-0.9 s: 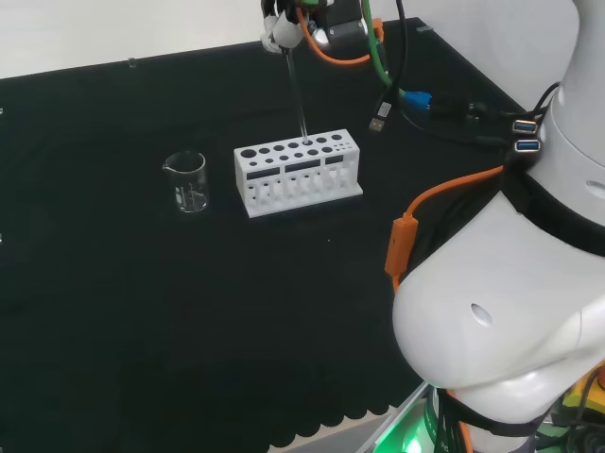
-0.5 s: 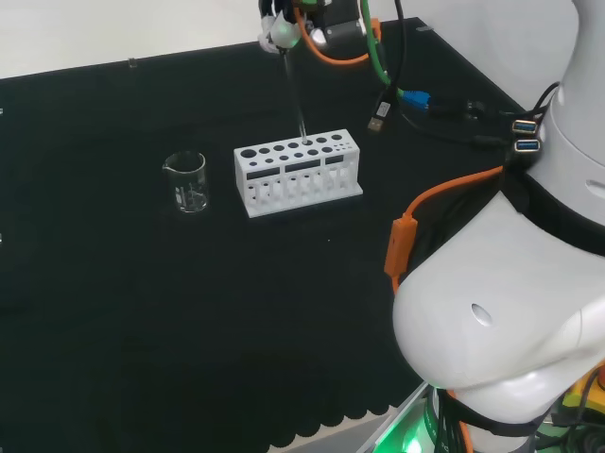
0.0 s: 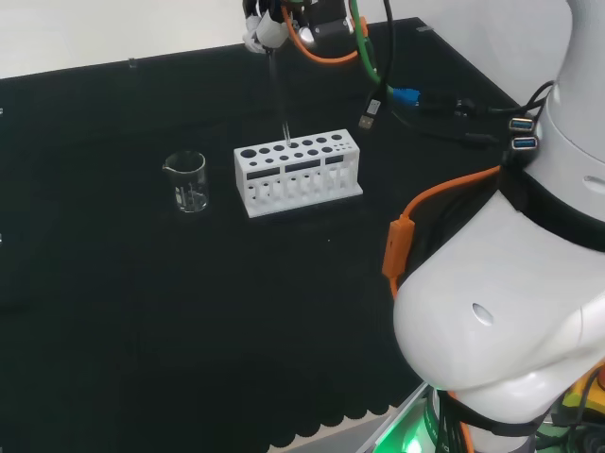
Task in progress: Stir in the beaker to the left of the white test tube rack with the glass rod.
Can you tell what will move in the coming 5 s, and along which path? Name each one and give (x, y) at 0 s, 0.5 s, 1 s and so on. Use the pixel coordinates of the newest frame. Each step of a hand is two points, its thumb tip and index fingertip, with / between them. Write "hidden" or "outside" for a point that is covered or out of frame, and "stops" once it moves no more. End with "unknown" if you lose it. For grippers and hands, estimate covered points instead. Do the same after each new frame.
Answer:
glass rod: (279, 91) (228, 88) (177, 85) (157, 87) (150, 90) (161, 93) (176, 102) (185, 112) (184, 126) (179, 132) (180, 125)
robot hand: (272, 44)/(261, 49) (219, 40)/(208, 44) (166, 36)/(154, 40) (147, 37)/(135, 41) (140, 39)/(129, 44) (151, 42)/(140, 47) (167, 52)/(156, 57) (177, 62)/(167, 68) (177, 76)/(166, 82) (172, 83)/(162, 89) (173, 75)/(162, 81)

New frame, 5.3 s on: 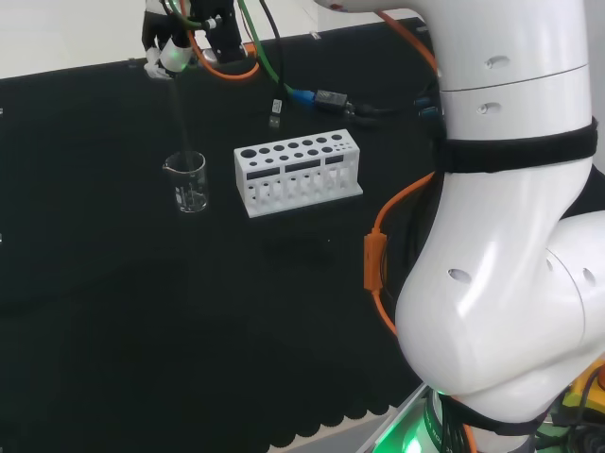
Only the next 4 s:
glass rod: (181, 120) (189, 130) (191, 150) (182, 142) (182, 136) (190, 137) (195, 137) (182, 136) (171, 136)
robot hand: (173, 70)/(163, 76) (183, 80)/(172, 86) (187, 102)/(177, 109) (178, 94)/(168, 100) (178, 87)/(167, 93) (186, 87)/(175, 94) (191, 87)/(181, 94) (178, 86)/(168, 93) (166, 86)/(156, 93)

